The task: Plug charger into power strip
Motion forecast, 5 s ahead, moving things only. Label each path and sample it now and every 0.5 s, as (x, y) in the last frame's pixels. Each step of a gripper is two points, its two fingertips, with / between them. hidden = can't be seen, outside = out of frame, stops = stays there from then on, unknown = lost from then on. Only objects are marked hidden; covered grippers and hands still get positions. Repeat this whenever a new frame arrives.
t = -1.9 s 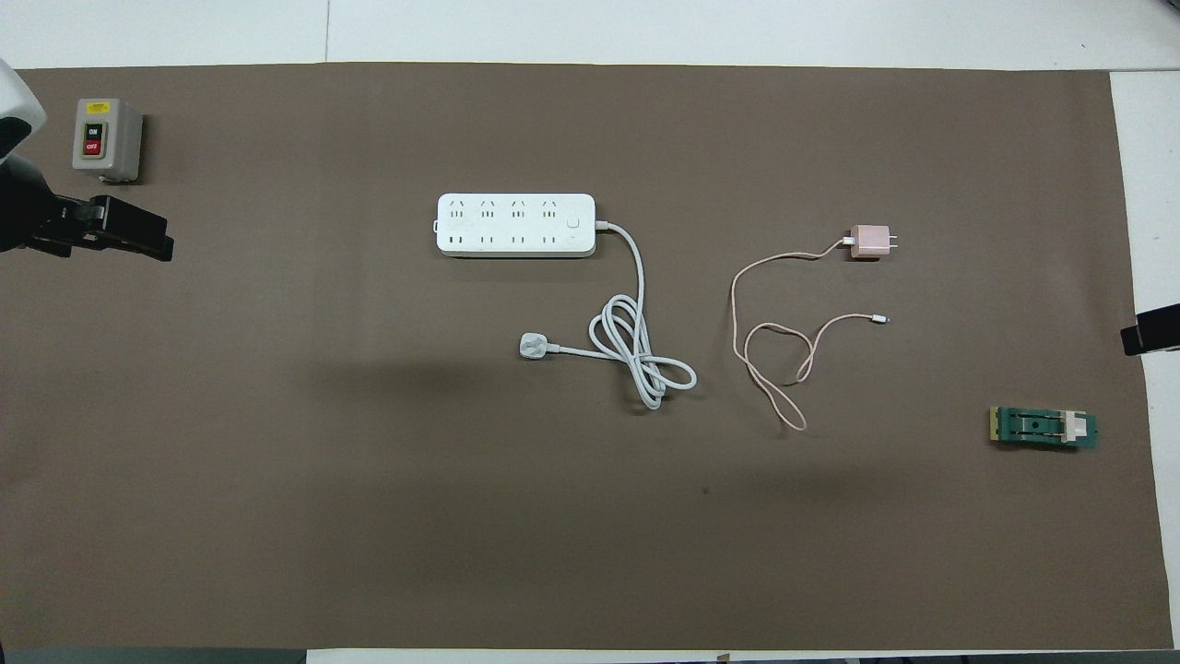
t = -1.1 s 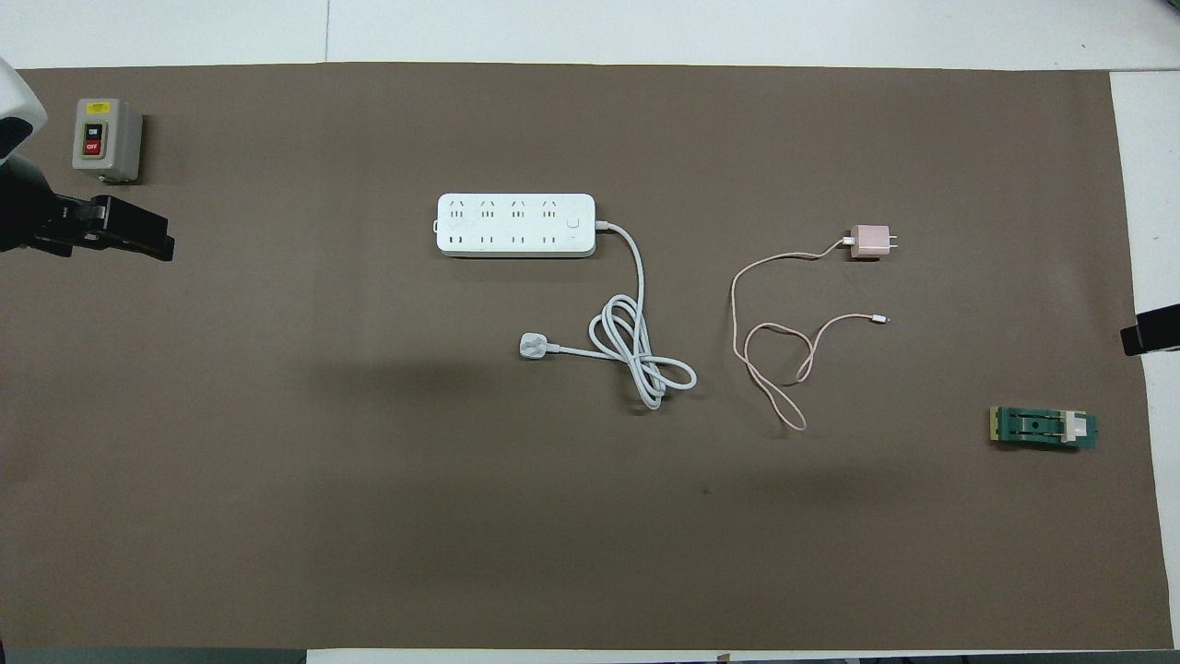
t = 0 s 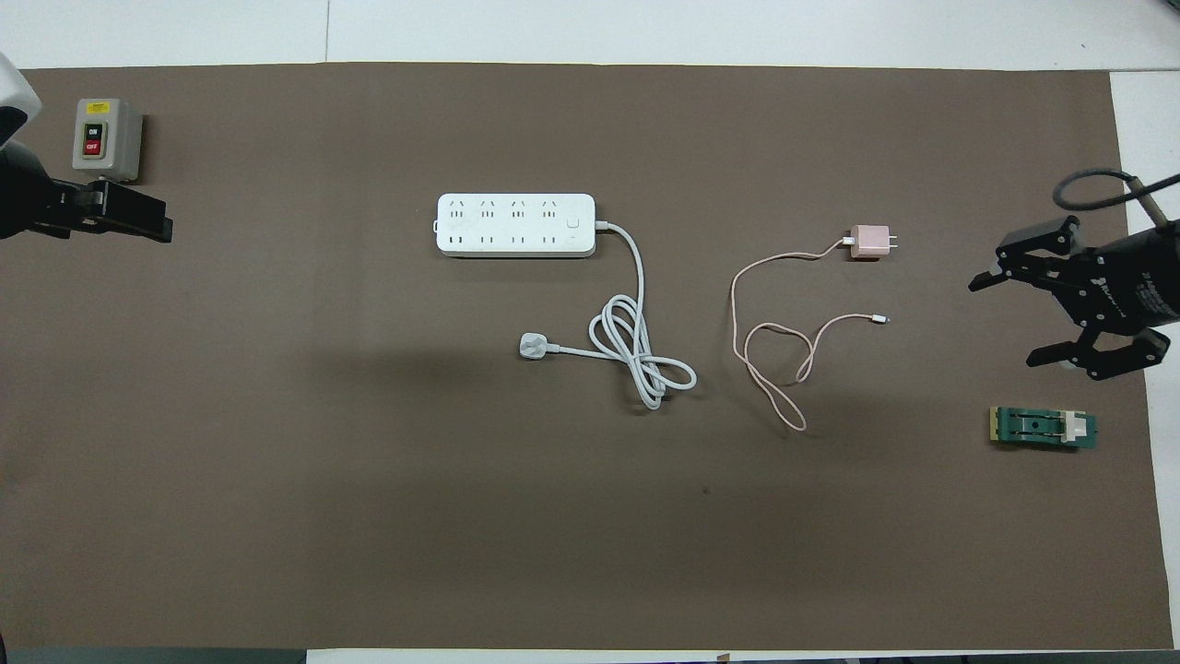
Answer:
pink charger with cable: (870, 242) (870, 242) (870, 242) (870, 242) (870, 242) (870, 242) (867, 243) (846, 225) (748, 194) (677, 173) (543, 203)
robot's left gripper: (160, 229)/(64, 226) (163, 228)/(67, 225) (178, 241)/(84, 235) (206, 265)/(116, 251) (270, 293)/(201, 280) (306, 298)/(259, 295) (327, 287)/(289, 287) (380, 263)/(356, 273) (437, 238)/(427, 252) (458, 213)/(454, 228) (474, 186)/(470, 205)
robot's right gripper: (1033, 357)/(977, 289) (959, 306)/(934, 233) (923, 278)/(904, 213) (905, 287)/(887, 226) (896, 280)/(882, 220) (884, 271)/(872, 216) (876, 259)/(870, 228) (854, 244)/(846, 213) (790, 204)/(784, 167) (630, 203)/(627, 163) (533, 230)/(531, 190)

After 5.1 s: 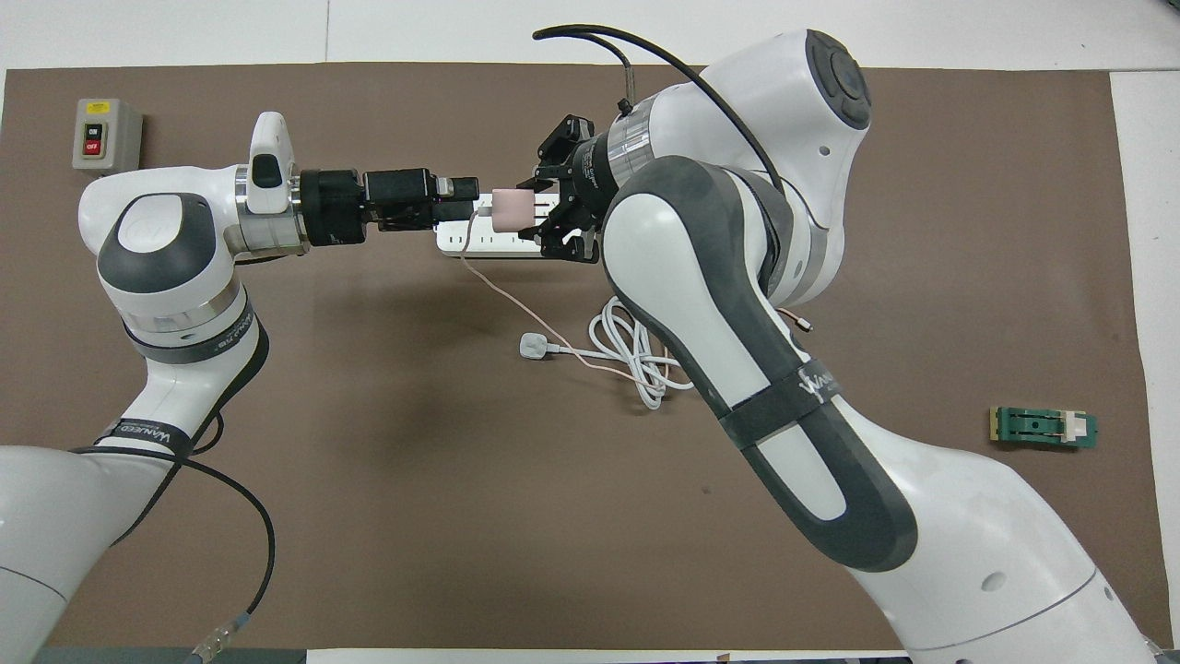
pink charger with cable: (513, 210) (511, 210) (516, 208) (517, 203) (516, 201) (478, 200) (441, 213) (402, 254) (410, 222) (423, 233) (440, 238)
robot's left gripper: (474, 185)/(470, 205) (497, 204)/(494, 226) (510, 204)/(512, 234) (524, 211)/(524, 230) (524, 215)/(524, 226) (490, 208)/(490, 217) (443, 238)/(437, 239) (396, 286)/(387, 276) (397, 239)/(390, 219) (412, 253)/(410, 231) (433, 251)/(431, 230)
robot's right gripper: (528, 233)/(527, 192) (530, 231)/(530, 191) (530, 231)/(530, 191) (530, 230)/(530, 190) (529, 227)/(529, 186) (559, 228)/(563, 148) (721, 188)/(722, 102) (851, 220)/(818, 136) (993, 213)/(920, 153) (1157, 228)/(1059, 212) outside/(1109, 310)

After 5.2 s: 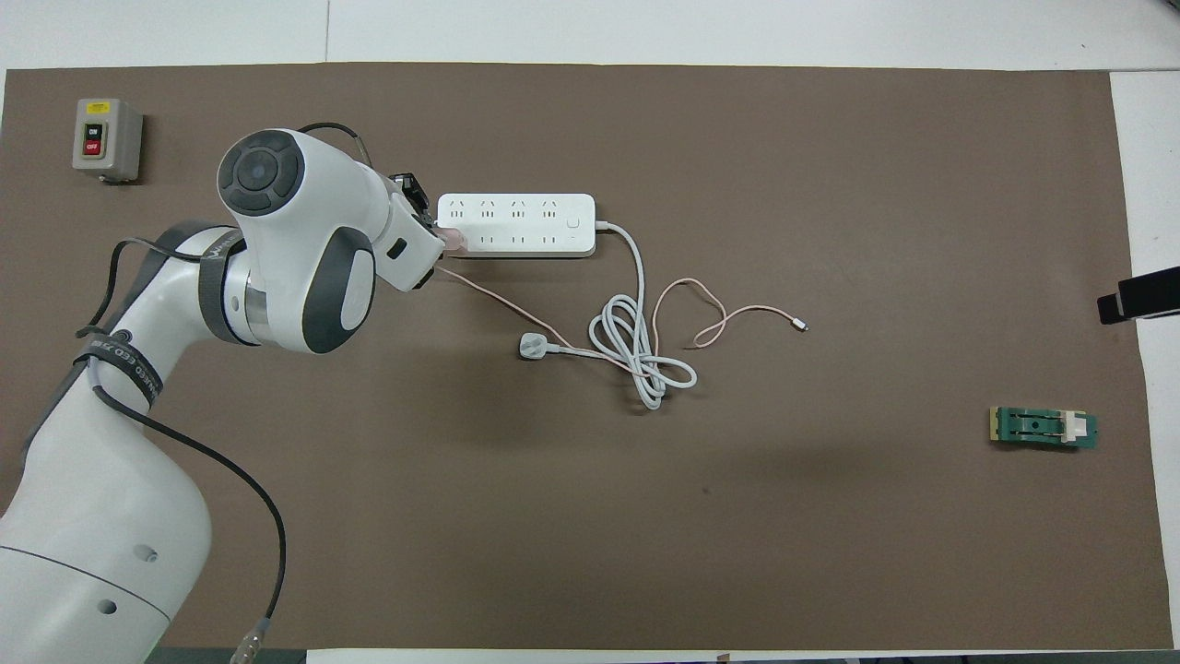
robot's left gripper: (431, 248)/(429, 227) (431, 248)/(429, 226) (439, 247)/(437, 225) (435, 244)/(433, 223) (435, 245)/(435, 223) (436, 245)/(436, 223) (437, 247)/(435, 226) (438, 248)/(436, 227) (446, 265)/(443, 227) (420, 261)/(396, 191) (370, 269)/(317, 214)
robot's right gripper: outside/(1107, 317) outside/(1106, 310) outside/(1104, 307) outside/(1102, 301) outside/(1097, 300) outside/(1084, 300) stops

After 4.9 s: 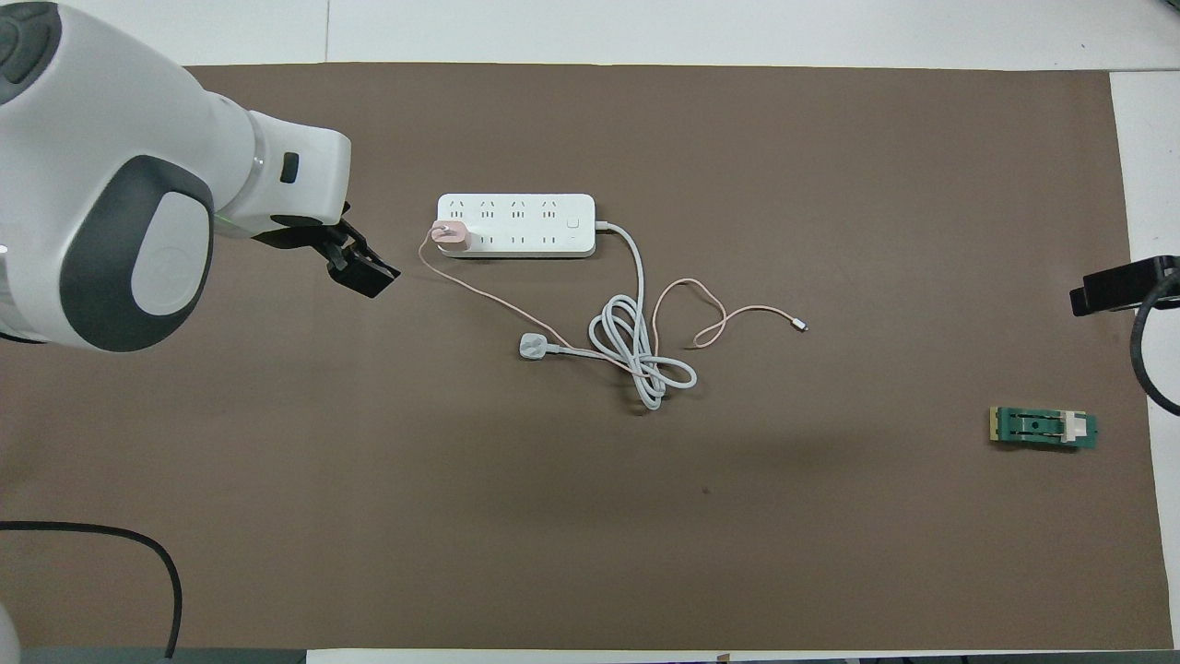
robot's left gripper: (390, 272)/(343, 211) (379, 259)/(303, 238) (361, 241)/(280, 259) (343, 240)/(262, 261) (276, 243)/(192, 270) (238, 275)/(143, 292) (169, 311)/(72, 320) (162, 329)/(64, 334) (152, 329)/(55, 330) (151, 323)/(54, 323) (135, 323)/(37, 324)

